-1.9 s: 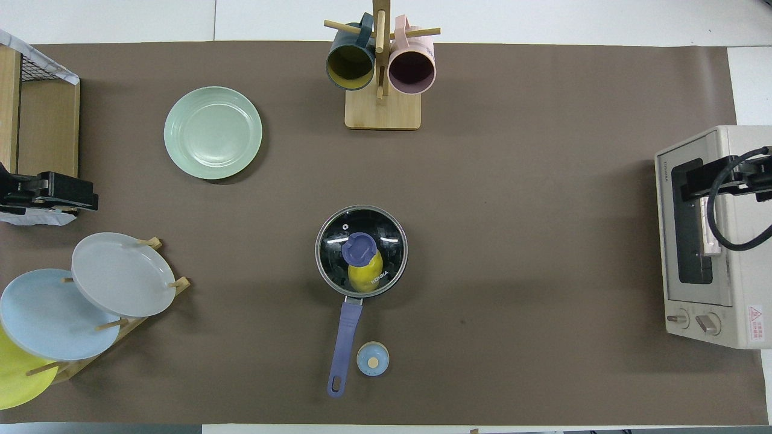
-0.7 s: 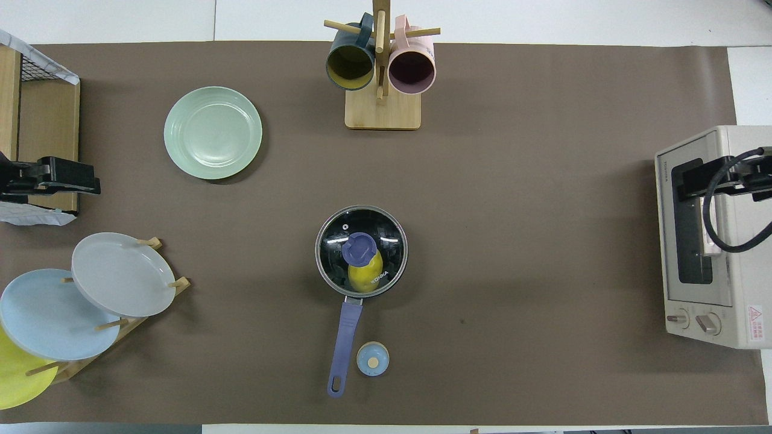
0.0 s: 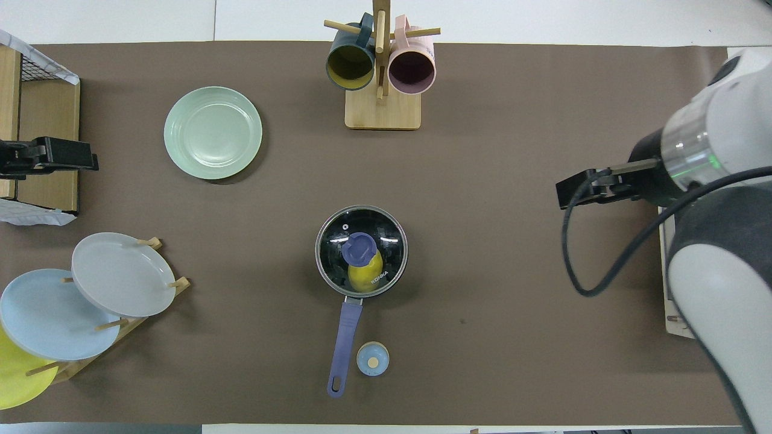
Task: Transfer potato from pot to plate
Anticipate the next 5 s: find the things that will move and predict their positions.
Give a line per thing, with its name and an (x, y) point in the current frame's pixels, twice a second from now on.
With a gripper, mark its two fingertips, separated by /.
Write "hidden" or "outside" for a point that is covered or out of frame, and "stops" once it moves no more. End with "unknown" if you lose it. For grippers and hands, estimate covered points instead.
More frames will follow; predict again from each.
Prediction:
glass lid with blue knob: (361, 251) (361, 251) (361, 251) (361, 251) hidden (361, 251) (361, 251) hidden (448, 189) (510, 176) (561, 178)
robot's left gripper: (87, 160)/(18, 170) (71, 174)/(58, 176) (76, 174)/(53, 177) (90, 168)/(22, 178) (91, 168)/(22, 178) (92, 175)/(23, 174) (82, 193)/(17, 172) (88, 173)/(20, 176) (97, 173)/(29, 178) (223, 206)/(161, 211) (353, 255)/(302, 258)
robot's right gripper: (580, 199)/(515, 206) (425, 216)/(366, 224) (386, 218)/(336, 227) (381, 221)/(333, 231) (380, 231)/(333, 242) (380, 237)/(335, 247) (374, 239)/(343, 247) (374, 236)/(342, 243) (417, 203)/(382, 209) (541, 159)/(509, 169) (589, 179)/(561, 190)

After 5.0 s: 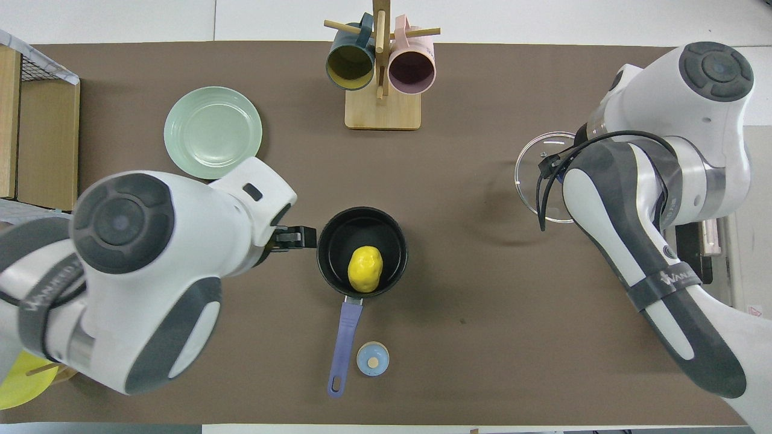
glass lid with blue knob: (561, 177) (573, 202) (580, 217) stops
yellow potato: (364, 269) (364, 269) (364, 269) (364, 269) (364, 269) (364, 269) (364, 268) (347, 244) (262, 191) (208, 144) (212, 133)
robot's left gripper: (349, 254)/(298, 257) (378, 255)/(332, 259) (379, 255)/(335, 258) (381, 253)/(337, 259) (383, 254)/(340, 259) (376, 254)/(350, 257) (375, 253)/(349, 257) (363, 225)/(333, 231) (241, 151)/(210, 157) (213, 112)/(186, 117) (222, 118)/(197, 122)
robot's right gripper: (587, 177)/(559, 188) (598, 202)/(570, 213) (624, 181)/(580, 197) (679, 177)/(619, 190) (724, 189)/(660, 199) (725, 188)/(660, 197) (731, 186)/(666, 196) (742, 191)/(675, 200) (751, 190)/(684, 198) stops

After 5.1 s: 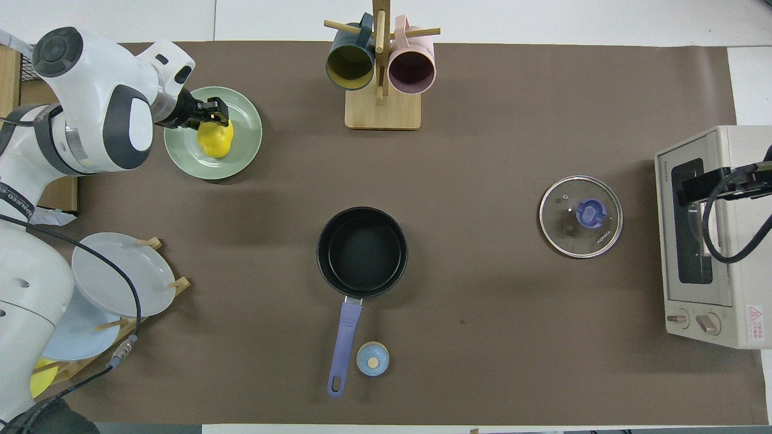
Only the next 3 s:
robot's left gripper: (222, 118)/(197, 122) (213, 104)/(171, 109) (137, 112)/(82, 117) (123, 179)/(63, 184) (117, 196)/(53, 199) (116, 195)/(50, 198) (120, 188)/(56, 192)

